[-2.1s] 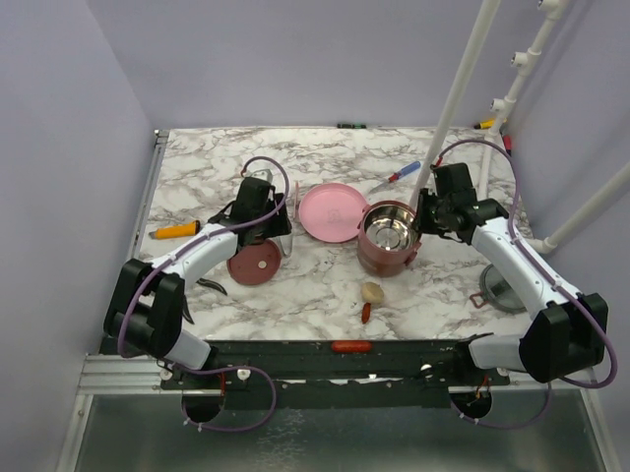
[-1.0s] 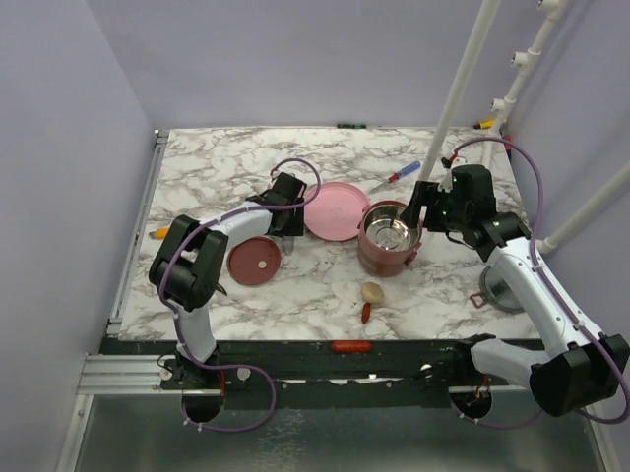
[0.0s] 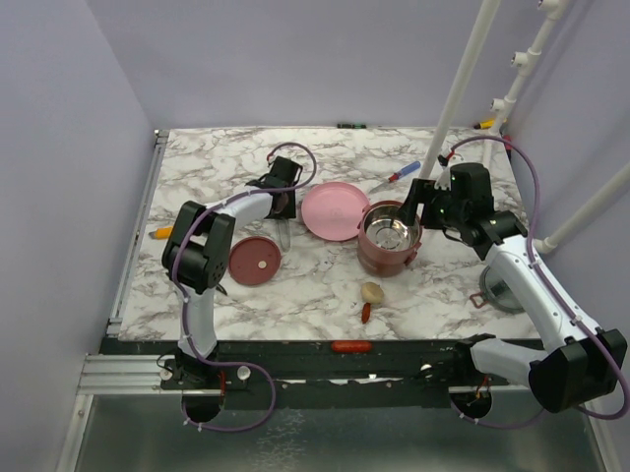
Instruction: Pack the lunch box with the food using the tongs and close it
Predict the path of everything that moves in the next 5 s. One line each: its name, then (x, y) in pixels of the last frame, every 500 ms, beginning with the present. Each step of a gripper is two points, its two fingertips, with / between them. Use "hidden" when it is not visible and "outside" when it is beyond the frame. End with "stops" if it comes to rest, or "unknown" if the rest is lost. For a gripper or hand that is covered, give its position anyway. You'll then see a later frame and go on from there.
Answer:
metal tongs with pink tips: (283, 212) (282, 213) (309, 277) (332, 319) (347, 319) (352, 324) (350, 332) (348, 329) (352, 323) (351, 314) (351, 292)
robot's left gripper: (277, 215)/(288, 215) (280, 215)/(291, 215) (305, 304)/(315, 308) (332, 317)/(345, 323) (340, 316)/(357, 325) (344, 322)/(360, 331) (342, 333)/(358, 343) (341, 329)/(355, 339) (348, 324)/(358, 332) (341, 315)/(350, 323) (349, 283)/(358, 291)
robot's right gripper: (398, 213)/(423, 214) (397, 211)/(422, 213) (402, 206)/(427, 207) (405, 204)/(431, 204) (404, 203)/(430, 203) (403, 204)/(429, 204) (403, 205)/(428, 204) (402, 207)/(428, 206) (401, 210)/(427, 209) (411, 205)/(438, 205) (417, 197)/(445, 199)

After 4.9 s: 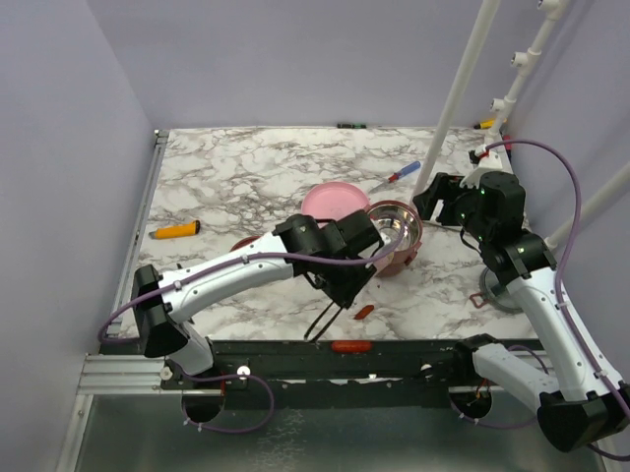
metal tongs with pink tips: (346, 300) (362, 272) (354, 276) (331, 307) (334, 332) (338, 338) (336, 336) (333, 335) (339, 326) (349, 298) (359, 268)
robot's left gripper: (340, 298)/(348, 306) (356, 269)/(364, 276) (355, 260)/(370, 272) (318, 297)/(332, 310) (327, 329)/(339, 342) (331, 336)/(342, 350) (327, 332)/(337, 345) (327, 334)/(334, 344) (333, 329)/(338, 337) (344, 288)/(351, 294) (350, 265)/(360, 273)
robot's right gripper: (417, 197)/(445, 199) (418, 196)/(446, 198) (423, 195)/(452, 198) (428, 195)/(459, 199) stops

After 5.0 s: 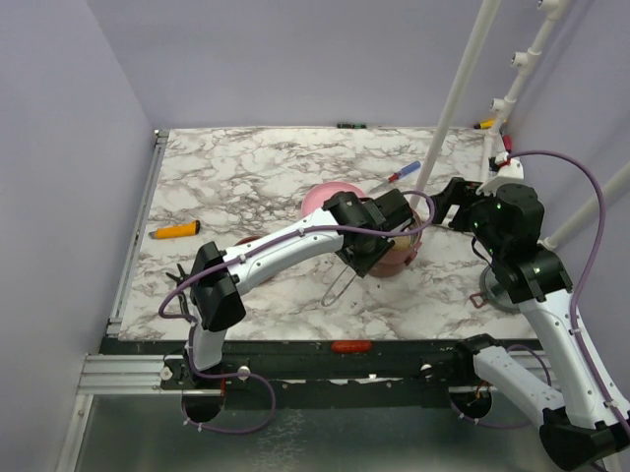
metal tongs with pink tips: (359, 268) (360, 265) (329, 303) (317, 307) (311, 299) (308, 297) (305, 296) (304, 296) (303, 297) hidden hidden
robot's left gripper: (350, 264)/(360, 273) (350, 261)/(362, 273) (315, 296)/(327, 309) (312, 338)/(322, 351) (304, 297)/(317, 304) (300, 289)/(320, 298) (287, 299)/(310, 305) (282, 304)/(306, 310) (285, 301)/(306, 307) (300, 301)/(311, 306) (313, 344)/(321, 354)
robot's right gripper: (431, 197)/(462, 200) (431, 197)/(462, 200) (432, 196)/(463, 200) (429, 201)/(459, 205) (424, 210)/(454, 213) stops

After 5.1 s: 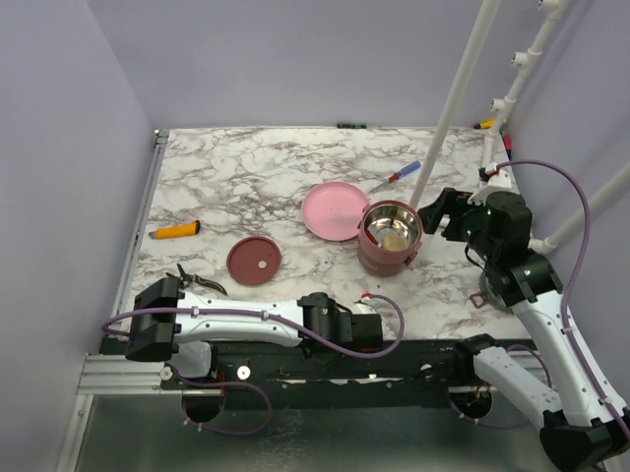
metal tongs with pink tips: hidden hidden (319, 359) (316, 361) (317, 362) (317, 355) (317, 339) (316, 347) (315, 360) (316, 364) (318, 365)
robot's left gripper: (311, 346)/(318, 358) (307, 357)/(313, 373) (307, 356)/(310, 372) (307, 354)/(309, 369) (314, 352)/(315, 367) (315, 344)/(317, 357) (310, 330)/(312, 343) (318, 348)/(321, 362) (306, 355)/(308, 368) stops

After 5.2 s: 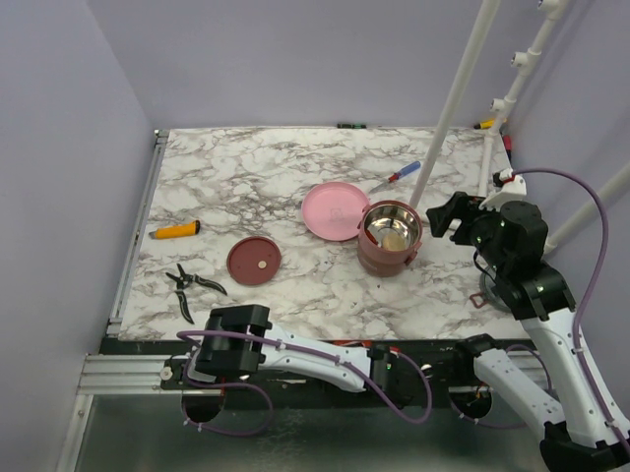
metal tongs with pink tips: (319, 366) (326, 337) (314, 309) (302, 300) (296, 278) (299, 258) (303, 255) stops
round dark red lid: (254, 261) (254, 261) (254, 261) (254, 261) (254, 261) (254, 261) (254, 261) (254, 261) (254, 261) (255, 262) (261, 234)
robot's left gripper: (310, 354)/(310, 364) (317, 332)/(320, 340) (302, 306)/(307, 312) (301, 305)/(307, 308) (290, 281)/(297, 282) (298, 264)/(304, 263) (293, 263)/(312, 260) (290, 234)/(312, 231) (220, 267)/(236, 260) (226, 272)/(235, 268) (229, 261)/(229, 261)
robot's right gripper: (431, 209)/(461, 212) (431, 212)/(462, 216) (431, 216)/(463, 221) (422, 229)/(453, 232) (416, 234)/(444, 237) (414, 237)/(442, 241) (416, 233)/(445, 238) (417, 225)/(446, 232) (415, 221)/(444, 227) (413, 218)/(442, 224) (417, 216)/(446, 223)

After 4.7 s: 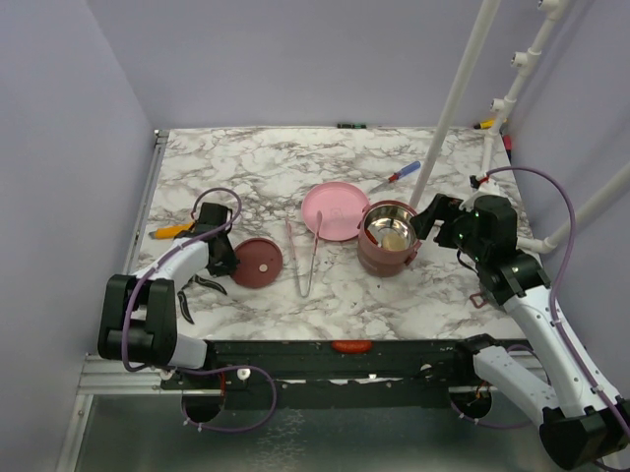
round dark red lid: (256, 263) (265, 210) (379, 213) (386, 220) (393, 226) stops
robot's left gripper: (232, 271)/(232, 271) (238, 217)/(238, 217) (351, 207)/(351, 207) (367, 214)/(367, 214) (370, 217)/(370, 218) (363, 213)/(364, 214) (365, 214)/(366, 214) (362, 203)/(377, 209) (290, 178)/(312, 182) (276, 193)/(299, 198) (276, 191)/(299, 196)
robot's right gripper: (414, 218)/(443, 224) (417, 209)/(448, 216) (471, 186)/(507, 205) (464, 195)/(499, 212) (452, 201)/(486, 216) (449, 202)/(483, 216) (449, 203)/(482, 217) (447, 208)/(480, 223) (497, 243)/(517, 274) (501, 268)/(512, 293) (507, 266)/(516, 287)

